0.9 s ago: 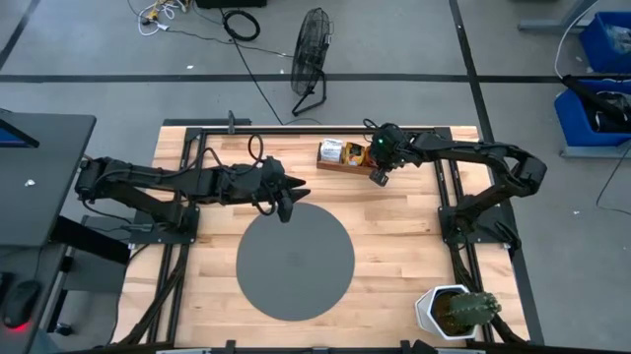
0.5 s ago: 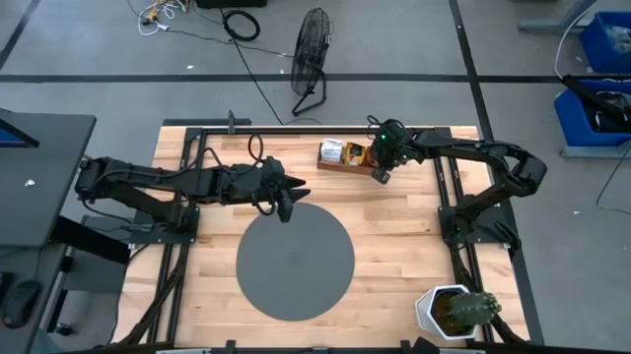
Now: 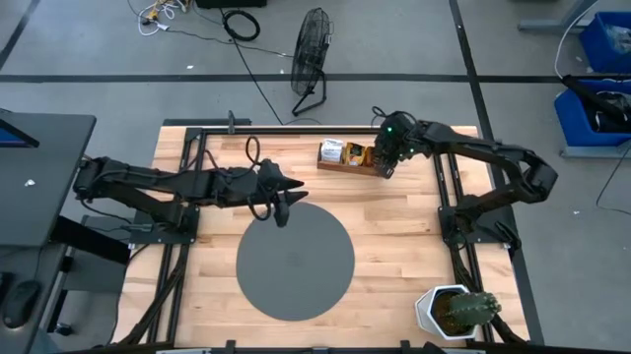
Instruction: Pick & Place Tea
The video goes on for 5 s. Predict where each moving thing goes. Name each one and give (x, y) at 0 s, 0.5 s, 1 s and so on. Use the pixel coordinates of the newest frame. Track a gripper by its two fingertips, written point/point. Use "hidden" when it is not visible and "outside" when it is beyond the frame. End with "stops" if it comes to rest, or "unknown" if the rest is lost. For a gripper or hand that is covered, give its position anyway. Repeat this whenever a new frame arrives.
robot's left gripper: (304, 183)/(308, 192) (298, 187)/(299, 190) (273, 185)/(273, 185) (247, 185)/(247, 185) (237, 189)/(237, 189) (244, 199)/(244, 199) (247, 205)/(247, 205) stops
robot's right gripper: (380, 160)/(385, 153) (371, 174)/(372, 170) (345, 191)/(345, 191) (338, 199)/(338, 199) (340, 200)/(341, 200) (343, 202)/(344, 201) (353, 207)/(354, 206) (353, 184)/(353, 183) (368, 180)/(368, 180) (391, 181)/(391, 181) (411, 182)/(411, 181)

